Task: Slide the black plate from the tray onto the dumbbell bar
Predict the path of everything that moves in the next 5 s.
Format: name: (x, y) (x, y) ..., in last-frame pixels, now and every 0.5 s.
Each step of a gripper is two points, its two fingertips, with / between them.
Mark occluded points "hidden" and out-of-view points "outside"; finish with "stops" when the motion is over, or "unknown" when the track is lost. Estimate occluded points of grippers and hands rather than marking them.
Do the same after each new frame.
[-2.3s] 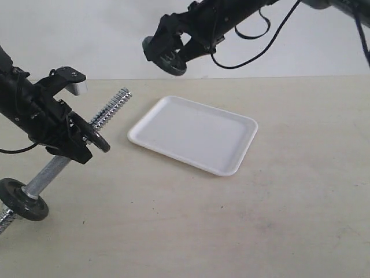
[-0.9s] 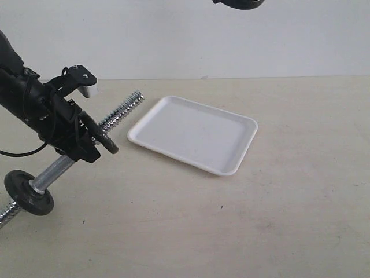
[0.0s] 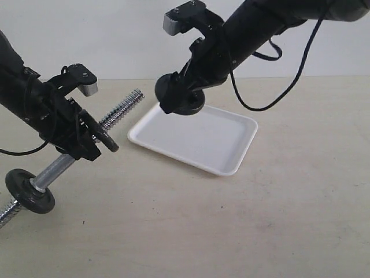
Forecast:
black weight plate: (180, 94) (149, 86) (212, 57) (186, 78) (166, 89) (162, 90) (162, 89) (162, 89) (157, 88) (146, 94) (144, 98)
chrome dumbbell bar with plates: (65, 160) (65, 160) (65, 160) (69, 163) (71, 165) (80, 166) (84, 160) (87, 153) (94, 145) (98, 141) (100, 141)
robot's left gripper: (93, 149)/(98, 156) (93, 149)/(98, 156) (93, 149)/(98, 157) (96, 152)/(101, 160) (101, 154)/(105, 162) (113, 157)/(116, 166) (110, 150)/(113, 159) (115, 142)/(119, 151) (124, 131)/(128, 140) (127, 126)/(131, 135) (128, 126)/(133, 135)
robot's right gripper: (162, 106)/(187, 84) (138, 94)/(154, 80) (201, 60)/(215, 60) (177, 80)/(192, 83) (149, 91)/(166, 92) (149, 91)/(165, 93) (149, 89)/(166, 93) (148, 87)/(166, 93) (143, 84)/(162, 91) (128, 93)/(149, 96) (127, 98)/(148, 100)

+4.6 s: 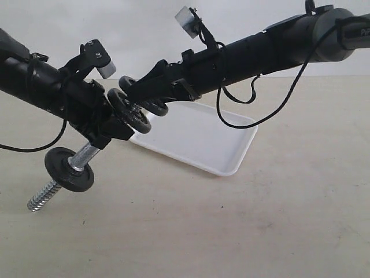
black weight plate: (143, 96) (143, 99) (139, 104) (139, 104) (136, 106) (130, 108) (123, 102) (113, 100) (109, 103) (110, 105) (113, 107)
chrome dumbbell bar with plates: (99, 140) (100, 141) (102, 141) (102, 141) (99, 142) (94, 144) (89, 141) (83, 140) (84, 142) (89, 143) (93, 141)
robot's left gripper: (128, 126)/(132, 134) (129, 125)/(133, 134) (131, 125)/(135, 134) (131, 125)/(136, 134) (128, 127)/(133, 136) (120, 128)/(126, 136) (116, 125)/(123, 132) (106, 117)/(115, 123) (101, 120)/(111, 122) (106, 123)/(116, 123) (111, 124)/(120, 123)
robot's right gripper: (126, 95)/(147, 97) (125, 100)/(146, 101) (122, 106)/(144, 105) (118, 105)/(145, 110) (119, 108)/(146, 111) (115, 109)/(140, 112) (140, 102)/(162, 97) (185, 77)/(205, 77) (192, 78)/(211, 77) stops

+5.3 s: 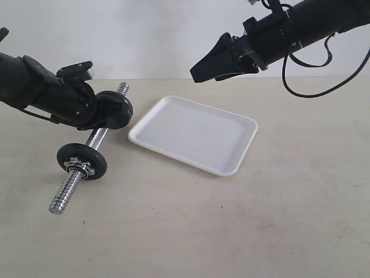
black weight plate: (114, 108) (111, 109) (112, 109) (113, 109) (126, 105) (130, 105) stops
chrome dumbbell bar with plates: (95, 140) (93, 139) (93, 139) (93, 140) (108, 135) (114, 136) stops
robot's left gripper: (111, 125)/(121, 124) (109, 124)/(118, 122) (110, 125)/(119, 124) (110, 126)/(120, 125) (104, 103)/(121, 100) (104, 103)/(121, 100) (104, 103)/(121, 100) outside outside outside outside
robot's right gripper: (192, 78)/(211, 77) (192, 78)/(211, 77) (192, 78)/(211, 77) (192, 78)/(211, 77) (192, 78)/(211, 77) (192, 78)/(211, 77) (192, 78)/(211, 77) (193, 1)/(218, 4) outside outside outside

